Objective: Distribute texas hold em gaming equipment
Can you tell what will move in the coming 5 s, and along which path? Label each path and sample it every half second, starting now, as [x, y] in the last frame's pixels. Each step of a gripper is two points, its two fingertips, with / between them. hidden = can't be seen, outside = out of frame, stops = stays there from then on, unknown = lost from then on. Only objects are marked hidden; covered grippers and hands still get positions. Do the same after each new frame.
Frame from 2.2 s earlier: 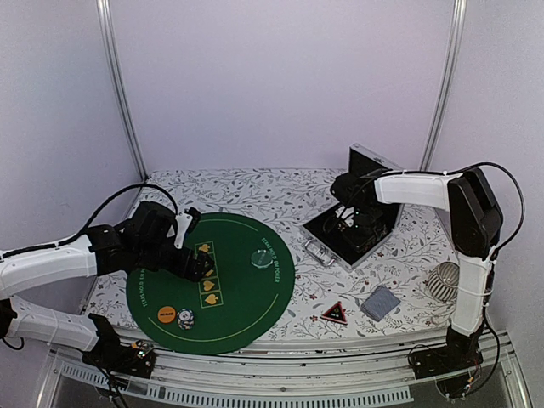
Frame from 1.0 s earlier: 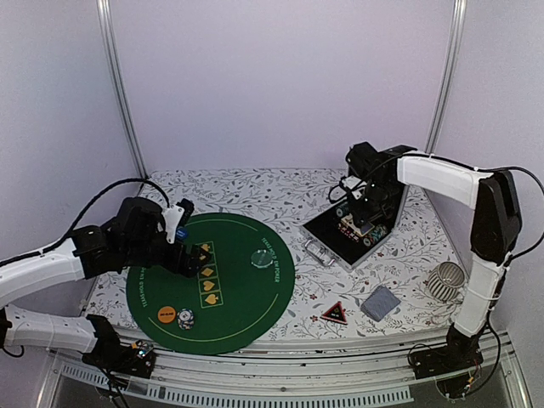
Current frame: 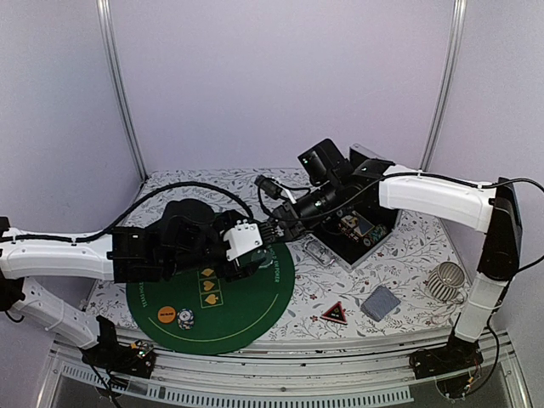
red and black poker chip stack: [269, 230] [269, 231] [249, 236] [229, 240] hidden hidden hidden hidden hidden hidden hidden
robot's left gripper: [252, 223]/[263, 259] [257, 230]/[262, 248] [255, 233]/[262, 250] [234, 242]/[243, 255] [191, 251]/[204, 255] [165, 265]/[177, 265] [144, 291]/[157, 287] [141, 305]/[153, 299] [141, 311]/[153, 305] stops
robot's right gripper: [258, 242]/[262, 242] [254, 242]/[257, 242] [251, 243]/[258, 243] [256, 234]/[272, 231] [285, 212]/[305, 207] [294, 226]/[314, 216] [294, 226]/[314, 216] [296, 229]/[316, 220] [296, 230]/[316, 220] [296, 226]/[315, 217] [296, 226]/[316, 215]

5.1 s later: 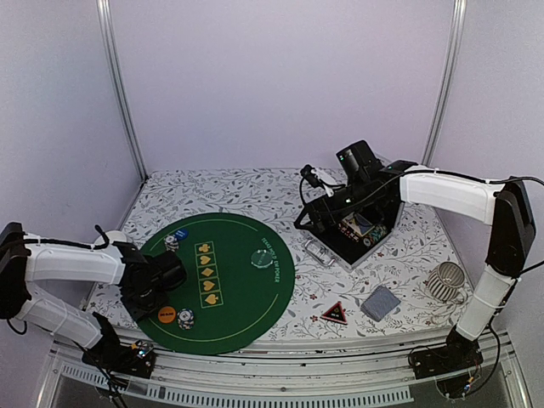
thin packet of blue-backed cards: [380, 302] [380, 302] [380, 302] [380, 302] [380, 302] [380, 302] [380, 303] [383, 308] [385, 313] [384, 311] [390, 314]
robot's left gripper: [140, 315]/[155, 305] [132, 319]/[159, 303] [128, 276]/[161, 260] [130, 202]/[164, 192] [157, 183]/[190, 186] [155, 190]/[187, 195] [156, 183]/[186, 190] [157, 183]/[187, 191] [157, 183]/[187, 191] [157, 186]/[187, 194] [199, 202]/[220, 215]
robot's right gripper: [296, 225]/[316, 214] [297, 225]/[317, 214] [314, 198]/[337, 189] [322, 201]/[346, 192] [290, 215]/[313, 213] [319, 250]/[353, 245] [367, 260]/[400, 273] [368, 281]/[398, 300] [362, 292]/[392, 309] [359, 290]/[390, 305] [357, 285]/[388, 301]

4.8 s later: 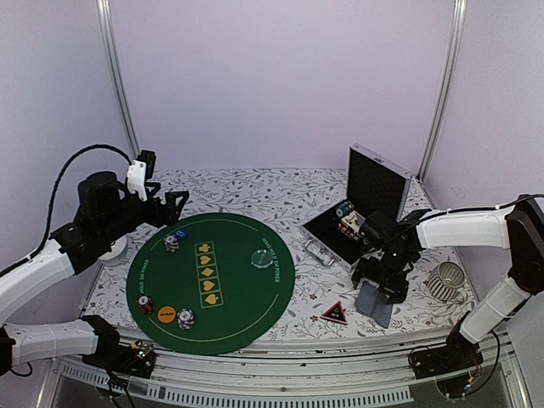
thin packet of blue-backed cards: [383, 310] [396, 316] [396, 316] [395, 315] [392, 314] [390, 314] [390, 314] [390, 314] [384, 310] stops
robot's left gripper: [161, 186]/[189, 195] [251, 242]/[269, 257] [312, 262]/[329, 271] [338, 293]/[352, 298] [347, 298]/[359, 301] [353, 299]/[361, 301] stops
robot's right gripper: [356, 286]/[387, 302] [359, 284]/[390, 300] [374, 277]/[405, 291] [384, 294]/[415, 309] [382, 301]/[411, 317] [371, 292]/[397, 310] [372, 288]/[397, 306] [381, 298]/[407, 317] [367, 287]/[389, 308] [365, 284]/[386, 307] [362, 279]/[383, 302]

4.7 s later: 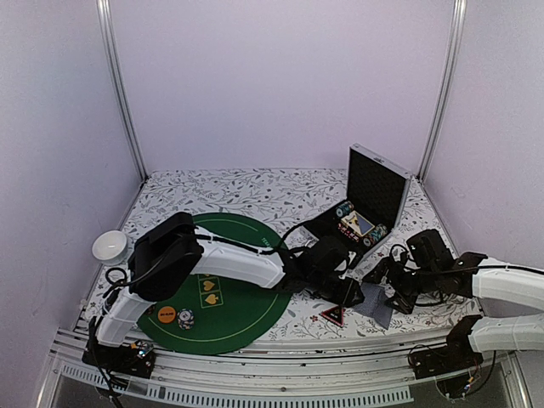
thin packet of blue-backed cards: [383, 311] [385, 312] [390, 315] [392, 315] [392, 316] [391, 315] [388, 314] [384, 313] [381, 310] [366, 268] [353, 235]
robot's left gripper: [353, 296]/[363, 299] [353, 296]/[363, 300] [349, 294]/[364, 299] [357, 281]/[370, 287] [379, 296]/[393, 303] [370, 304]/[384, 310] [372, 310]/[385, 315] [377, 313]/[383, 315] [375, 312]/[376, 312] [373, 278]/[373, 278] [343, 241]/[343, 241]
robot's right gripper: [364, 279]/[385, 303] [362, 279]/[383, 302] [365, 279]/[384, 303] [374, 273]/[396, 296] [390, 292]/[413, 314] [384, 291]/[406, 314] [380, 288]/[399, 312] [375, 285]/[393, 309] [376, 281]/[395, 304] [382, 233]/[404, 249] [356, 234]/[359, 232]

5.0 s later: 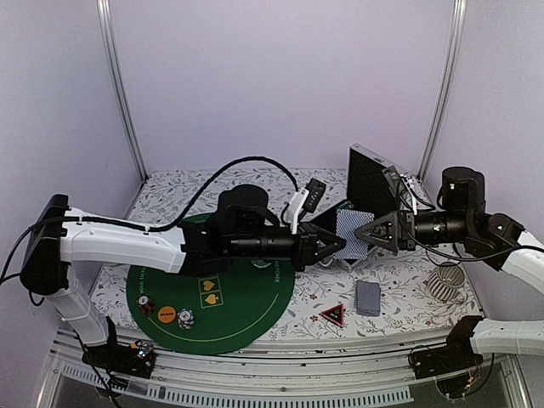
thin packet of blue-backed cards: [353, 235] [366, 264] [373, 288] [369, 288] [363, 294] [340, 298] [333, 298] [332, 298] [332, 298] [331, 297] [328, 293]
robot's left gripper: [343, 241]/[343, 241] [326, 238]/[344, 251] [285, 248]/[311, 260] [286, 256]/[313, 268] [287, 258]/[313, 269] [287, 259]/[314, 270] [298, 280]/[316, 286] [309, 294]/[322, 296] [313, 298]/[321, 299] [317, 300]/[323, 301] [318, 301]/[322, 302]
robot's right gripper: [356, 234]/[359, 232] [354, 241]/[354, 241] [371, 288]/[371, 288] [367, 286]/[368, 286] [367, 287]/[370, 289] [373, 280]/[383, 285] [360, 277]/[375, 280] [344, 292]/[355, 295] [338, 293]/[352, 296] [331, 295]/[345, 298] [325, 292]/[327, 293]

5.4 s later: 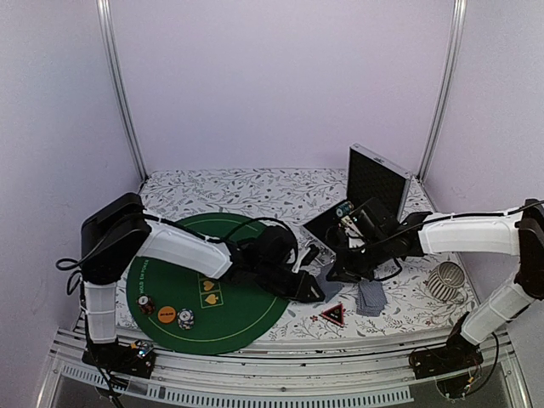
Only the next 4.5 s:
thin packet of blue-backed cards: [329, 282] [368, 280] [375, 288] [371, 293] stops
robot's left gripper: [314, 296]/[323, 297] [320, 282]/[332, 285] [347, 287]/[361, 291] [345, 294]/[359, 296] [348, 294]/[361, 296] [332, 279]/[347, 283] [317, 272]/[333, 276] [317, 280]/[333, 284] [329, 289]/[343, 292] [337, 284]/[351, 286]
robot's right gripper: [329, 278]/[329, 278] [376, 272]/[376, 272] [375, 284]/[375, 284] [373, 288]/[378, 292] [378, 267]/[389, 274] [366, 285]/[396, 292] [355, 281]/[388, 284] [353, 287]/[386, 286] [356, 298]/[390, 293] [356, 303]/[389, 299]

